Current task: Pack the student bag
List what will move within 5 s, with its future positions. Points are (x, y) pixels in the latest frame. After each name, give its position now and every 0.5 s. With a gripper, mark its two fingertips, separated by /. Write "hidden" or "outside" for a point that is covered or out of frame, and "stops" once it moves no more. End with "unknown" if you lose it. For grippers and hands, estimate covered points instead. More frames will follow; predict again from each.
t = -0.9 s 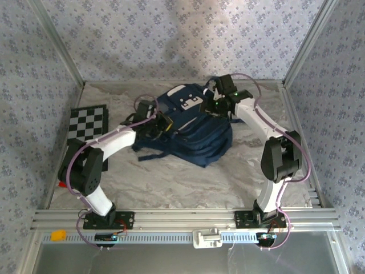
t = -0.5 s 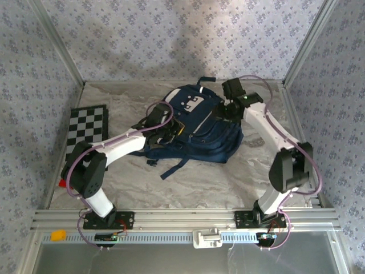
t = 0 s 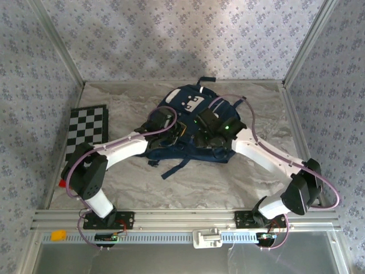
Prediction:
navy blue backpack: (193, 126) (193, 126) (193, 126) (194, 126) (195, 126) (195, 126) (195, 126) (195, 125) (192, 124) (187, 122) (187, 124)
robot's left gripper: (184, 128)/(184, 128) (184, 129)/(184, 129) (183, 129)/(183, 129) (185, 128)/(185, 128) (187, 129)/(187, 129) (187, 130)/(187, 130) (189, 134)/(190, 129) (194, 133)/(194, 133) (184, 127)/(184, 127) (160, 111)/(162, 107) (165, 125)/(168, 118)
robot's right gripper: (200, 141)/(211, 141) (189, 140)/(203, 142) (206, 143)/(215, 144) (190, 141)/(204, 143) (198, 137)/(209, 140) (201, 141)/(206, 140) (202, 141)/(203, 141) (203, 142)/(203, 142) (211, 136)/(212, 136) (176, 133)/(176, 133) (174, 135)/(175, 135)

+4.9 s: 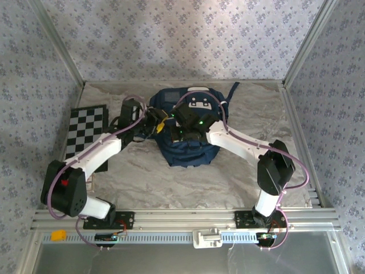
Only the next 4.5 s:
navy blue backpack: (188, 124) (184, 123) (181, 122) (179, 122) stops
robot's left gripper: (163, 123)/(166, 116) (168, 128)/(169, 124) (155, 121)/(155, 121) (145, 115)/(149, 106) (166, 129)/(170, 119) (170, 126)/(171, 124) (168, 124)/(168, 124) (166, 123)/(166, 123) (130, 125)/(143, 112) (85, 148)/(104, 139)
robot's right gripper: (174, 135)/(174, 135) (174, 135)/(174, 135) (192, 135)/(192, 135) (178, 136)/(178, 136) (177, 137)/(177, 137) (178, 136)/(178, 136) (188, 135)/(188, 135) (192, 130)/(192, 130) (205, 124)/(224, 124) (250, 132)/(270, 138)

